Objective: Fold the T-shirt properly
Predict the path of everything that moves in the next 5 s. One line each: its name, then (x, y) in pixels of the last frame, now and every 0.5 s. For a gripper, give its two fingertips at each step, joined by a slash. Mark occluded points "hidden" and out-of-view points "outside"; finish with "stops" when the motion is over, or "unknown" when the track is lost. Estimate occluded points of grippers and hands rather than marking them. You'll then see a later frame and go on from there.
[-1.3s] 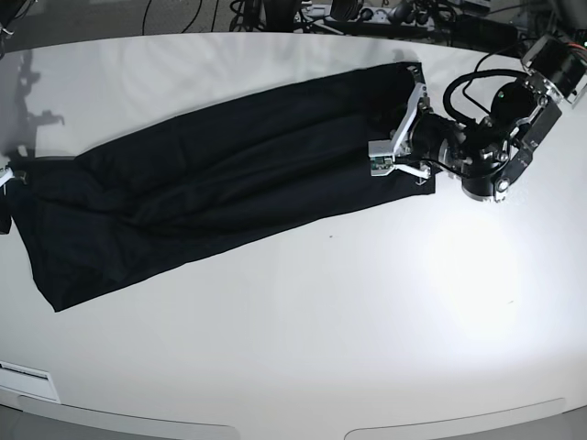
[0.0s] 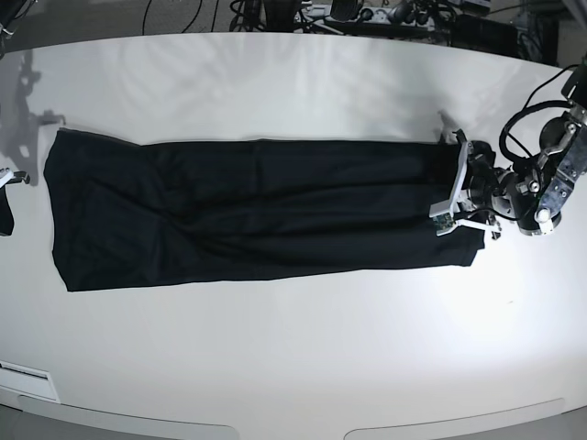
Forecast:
black T-shirt: (254, 210) (254, 209) (254, 208) (254, 207) (254, 207) (254, 207) (254, 207) (254, 207) (255, 206) (260, 205) (268, 204)
robot's left gripper: (433, 173)/(433, 172) (440, 224)/(440, 223) (494, 292)/(494, 292) (480, 266)/(467, 268) (459, 256)/(457, 257) (447, 270)/(446, 270) (444, 256)/(443, 256) (469, 266)/(468, 266) (462, 240)/(461, 240) (476, 237)/(476, 237) (484, 239)/(472, 235)

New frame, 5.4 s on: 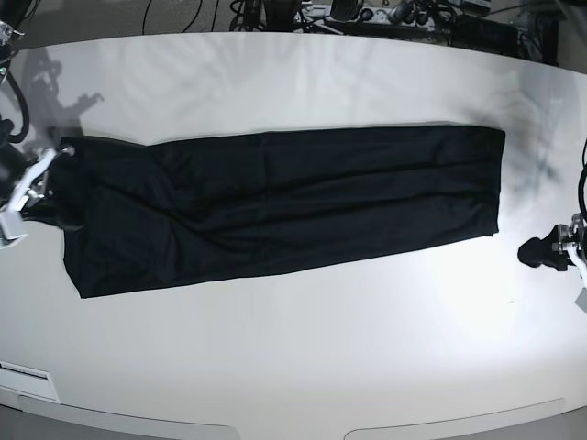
black T-shirt: (268, 204) (246, 208) (222, 205) (205, 198) (205, 198) (215, 198) (234, 199) (238, 200) stops
robot's left gripper: (530, 267)/(516, 266) (552, 289)/(540, 290) (512, 242)/(501, 243) (452, 230)/(442, 231) (402, 236)/(393, 237) (392, 239)/(391, 239) (433, 255)/(432, 255) (440, 249)/(428, 248) (481, 248)/(464, 252) (483, 236)/(465, 241) (491, 225)/(474, 228)
robot's right gripper: (79, 231)/(77, 232) (127, 232)/(126, 233) (63, 209)/(61, 209) (44, 230)/(20, 228) (19, 234)/outside (29, 237)/(6, 235) (46, 239)/(23, 239) (67, 240)/(46, 244) (67, 240)/(46, 244) (64, 252)/(43, 255) (64, 252)/(42, 256)

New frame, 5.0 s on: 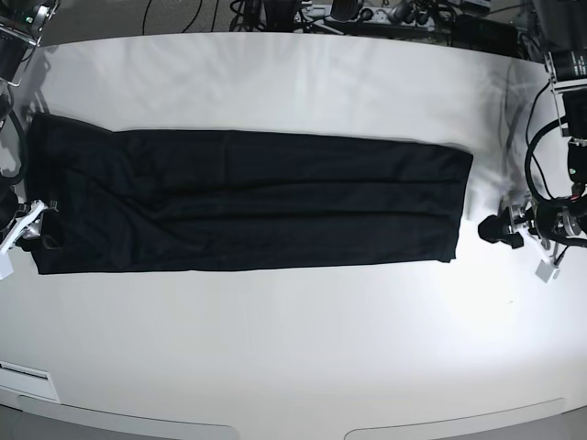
black T-shirt: (238, 200) (238, 200) (238, 200) (238, 200) (238, 200) (242, 200) (257, 203) (257, 205) (246, 208) (223, 209) (199, 208)
robot's left gripper: (491, 225)/(474, 228) (497, 217)/(482, 220) (497, 215)/(482, 218) (475, 220)/(461, 222) (435, 215)/(421, 215) (398, 213)/(397, 213) (432, 236)/(430, 236) (425, 233)/(424, 233) (401, 251)/(400, 250) (304, 251)/(303, 249) (277, 246)/(276, 244)
robot's right gripper: (64, 252)/(42, 256) (64, 251)/(43, 255) (64, 250)/(43, 254) (54, 252)/(32, 256) (50, 253)/(28, 256) (51, 253)/(29, 257) (71, 253)/(66, 255) (102, 233)/(101, 234) (109, 215)/(108, 215) (112, 215)/(110, 216) (115, 212)/(113, 213)

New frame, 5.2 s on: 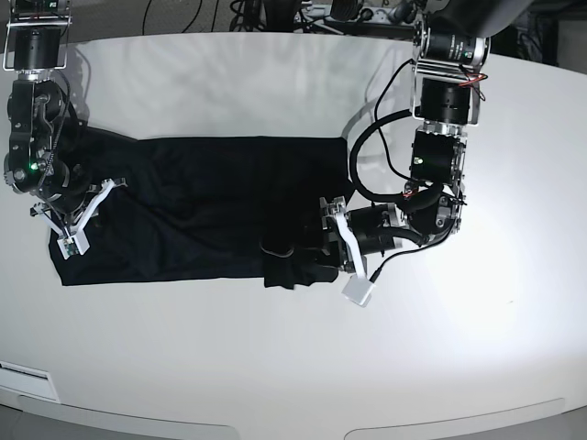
black T-shirt: (200, 208) (202, 207) (202, 207) (202, 207) (202, 207) (203, 207) (207, 208) (215, 209) (221, 209) (219, 209) (193, 207)
robot's left gripper: (282, 261)/(268, 248) (240, 261)/(228, 250) (276, 300)/(276, 300) (301, 269)/(301, 269) (219, 203)/(218, 203) (220, 247)/(220, 247) (273, 228)/(273, 228) (299, 227)/(299, 226) (301, 224)/(301, 224) (301, 224)/(301, 224) (274, 253)/(274, 252)
robot's right gripper: (115, 211)/(114, 212) (119, 211)/(117, 212) (119, 211)/(118, 211) (120, 212)/(118, 212) (120, 212)/(118, 213) (120, 213)/(119, 213) (121, 224)/(120, 224) (77, 278)/(51, 275) (103, 224)/(87, 219) (132, 219)/(120, 218) (94, 238)/(90, 239)

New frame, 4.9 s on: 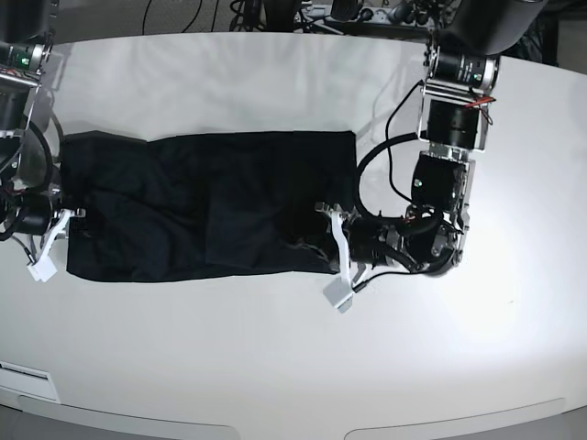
black T-shirt: (209, 205) (127, 215) (178, 219) (233, 200) (235, 195) (235, 195) (236, 196) (240, 202) (241, 200) (242, 198) (245, 195)
robot's left gripper: (281, 237)/(281, 237) (294, 228)/(293, 227) (320, 192)/(319, 191) (320, 193)/(318, 192) (320, 199)/(319, 198) (334, 206)/(333, 205) (332, 207)/(331, 205) (331, 214)/(330, 213) (282, 225)/(281, 225) (232, 116)/(232, 115) (270, 123)/(270, 122)
robot's right gripper: (105, 234)/(101, 234) (36, 267)/(31, 268) (144, 254)/(141, 257) (225, 223)/(219, 231) (303, 183)/(294, 212) (164, 288)/(163, 289) (208, 244)/(207, 244) (356, 237)/(356, 238) (271, 318)/(270, 319) (207, 323)/(206, 323) (201, 281)/(200, 282)

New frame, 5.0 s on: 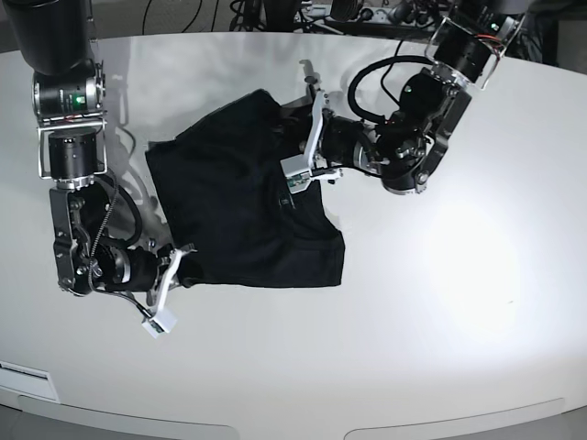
black T-shirt: (245, 195) (257, 201) (269, 207) (280, 211) (281, 217) stops
robot's left gripper: (270, 123)/(270, 122) (339, 180)/(338, 180) (342, 181)/(342, 180) (383, 207)/(382, 207) (379, 258)/(379, 258) (351, 277)/(350, 277) (371, 175)/(371, 175) outside outside (368, 18)/(367, 18) (353, 18)/(353, 18)
robot's right gripper: (201, 281)/(200, 282) (191, 202)/(190, 203) (157, 236)/(156, 237) (188, 211)/(187, 212) (207, 170)/(206, 171) (199, 199)/(198, 200) (141, 138)/(140, 139) (132, 25)/(131, 26) outside (194, 9)/(193, 10) (210, 22)/(209, 22)

